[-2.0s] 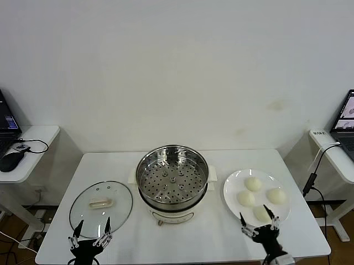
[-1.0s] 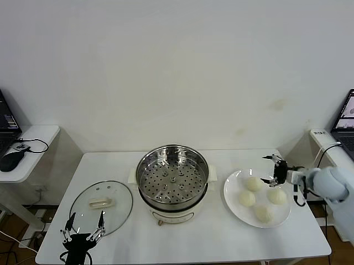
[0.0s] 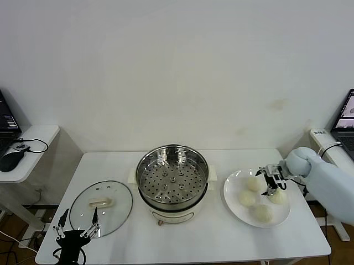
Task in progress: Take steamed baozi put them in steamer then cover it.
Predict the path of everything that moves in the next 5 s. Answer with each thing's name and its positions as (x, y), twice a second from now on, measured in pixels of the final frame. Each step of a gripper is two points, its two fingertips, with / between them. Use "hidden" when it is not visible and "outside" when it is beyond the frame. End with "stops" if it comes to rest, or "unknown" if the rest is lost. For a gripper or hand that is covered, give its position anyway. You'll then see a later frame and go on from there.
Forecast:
white baozi: (253, 184) (253, 184) (254, 183) (244, 179) (217, 169) (190, 160) (172, 156) (170, 159) stops
robot's left gripper: (67, 209)/(95, 208) (65, 209)/(93, 208) (64, 208)/(92, 207) (67, 207)/(95, 206) (67, 206)/(95, 205) (63, 206)/(92, 204) (60, 206)/(89, 204) (60, 206)/(89, 203) (59, 204)/(88, 202) (60, 202)/(89, 200) (64, 201)/(93, 200)
robot's right gripper: (254, 176)/(259, 194) (252, 177)/(257, 193) (252, 179)/(257, 192) (252, 162)/(257, 177) (221, 135)/(228, 150) (178, 145)/(188, 158) (164, 154)/(177, 163) (163, 158)/(179, 166) (164, 148)/(182, 158) (202, 134)/(215, 152) (244, 159)/(251, 179)

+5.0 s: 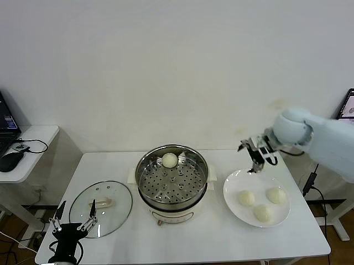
white baozi: (246, 198) (246, 198) (246, 198) (246, 198) (246, 197) (240, 185) (224, 159) (192, 153) (165, 166) (155, 173) (154, 174)
robot's left gripper: (64, 201)/(93, 200) (65, 204)/(93, 203) (62, 204)/(90, 203) (61, 204)/(90, 203) (61, 204)/(90, 203) (62, 201)/(91, 200) (63, 198)/(92, 197) (57, 198)/(87, 196) (55, 198)/(85, 196) (55, 197)/(85, 195) (57, 194)/(87, 192)
robot's right gripper: (244, 159)/(251, 179) (252, 181)/(259, 201) (248, 189)/(255, 208) (244, 190)/(250, 208) (244, 192)/(249, 206) (245, 183)/(249, 197) (226, 147)/(230, 162) (182, 148)/(185, 162) (161, 164)/(163, 178) (153, 166)/(154, 183) (166, 154)/(171, 174)

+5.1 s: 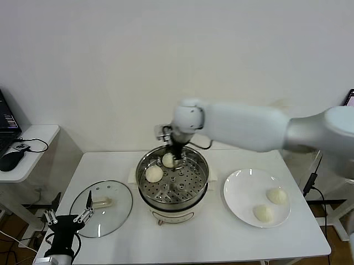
white baozi: (263, 213) (263, 213) (263, 213) (263, 213) (263, 213) (263, 213) (265, 206) (251, 169) (205, 151) (175, 173) (169, 188)
robot's left gripper: (59, 193)/(89, 191) (65, 193)/(94, 192) (68, 197)/(97, 196) (65, 199)/(95, 198) (64, 200)/(93, 199) (64, 200)/(93, 198) (63, 198)/(92, 197) (63, 196)/(92, 195) (59, 197)/(89, 195) (54, 197)/(85, 195) (53, 198)/(83, 195)
robot's right gripper: (175, 152)/(181, 171) (230, 162)/(239, 183) (259, 188)/(269, 209) (263, 201)/(272, 222) (262, 203)/(271, 223) (262, 207)/(268, 223) (263, 201)/(269, 216) (250, 161)/(254, 175) (198, 147)/(206, 161) (169, 171)/(180, 182) (163, 185)/(177, 194)

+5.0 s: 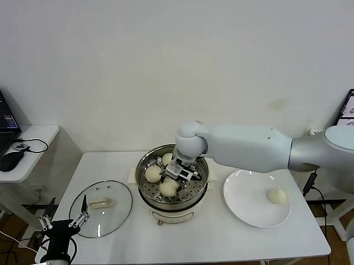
white baozi: (277, 195) (277, 195) (277, 195) (277, 195) (277, 195) (277, 195) (275, 187) (273, 178) (230, 147) (186, 153) (180, 168)
robot's left gripper: (53, 198)/(83, 195) (54, 195)/(84, 192) (62, 191)/(91, 190) (65, 192)/(94, 192) (64, 193)/(93, 193) (63, 193)/(92, 193) (61, 194)/(91, 194) (62, 192)/(92, 192) (62, 191)/(92, 190) (57, 192)/(88, 192) (58, 193)/(88, 193)
robot's right gripper: (163, 185)/(177, 194) (166, 172)/(184, 186) (219, 150)/(227, 172) (260, 166)/(266, 187) (275, 181)/(279, 201) (275, 186)/(277, 205) (274, 188)/(276, 202) (269, 172)/(271, 186) (227, 142)/(228, 157) (186, 148)/(186, 163) (180, 163)/(180, 177)

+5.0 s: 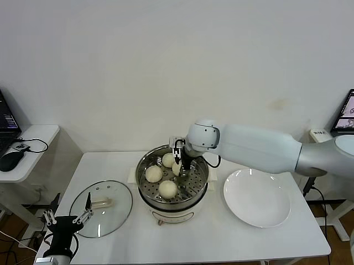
glass lid with cream handle: (101, 209) (101, 209) (101, 209) (101, 209) (101, 209) (101, 209) (101, 209) (101, 208) (98, 205) (95, 197) (94, 183)
robot's left gripper: (58, 193)/(88, 193) (58, 194)/(88, 193) (54, 192)/(85, 191) (53, 192)/(81, 197) (75, 194)/(90, 205) (97, 198)/(102, 211) (99, 191)/(102, 205) (98, 182)/(100, 196) (96, 185)/(98, 192) (92, 184)/(92, 185) (74, 167)/(75, 168)
robot's right gripper: (180, 163)/(180, 177) (184, 166)/(184, 181) (187, 158)/(187, 178) (198, 138)/(187, 157) (253, 131)/(230, 141) (324, 154)/(295, 156) (340, 167)/(309, 167) (343, 174)/(312, 174) (339, 176)/(308, 175) (339, 175)/(308, 175) (332, 179)/(302, 179)

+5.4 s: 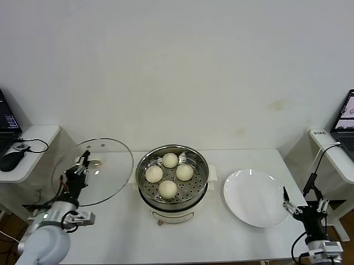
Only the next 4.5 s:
glass lid with cream handle: (92, 172) (128, 166) (162, 165) (171, 169) (172, 172) stops
robot's left gripper: (85, 152)/(86, 153) (122, 146)/(123, 147) (159, 144)/(159, 146) (170, 148)/(170, 149) (172, 153)/(172, 155) (173, 153)/(174, 154) (167, 150)/(169, 160) (138, 161)/(154, 177) (93, 193)/(120, 198) (82, 217)/(108, 215)
robot's right gripper: (316, 186)/(288, 187) (309, 187)/(281, 189) (300, 191)/(273, 192) (295, 192)/(270, 194) (293, 194)/(267, 196) (291, 195)/(266, 197) (289, 196)/(264, 198) (287, 199)/(262, 201) (280, 203)/(256, 207) (264, 215)/(241, 220)

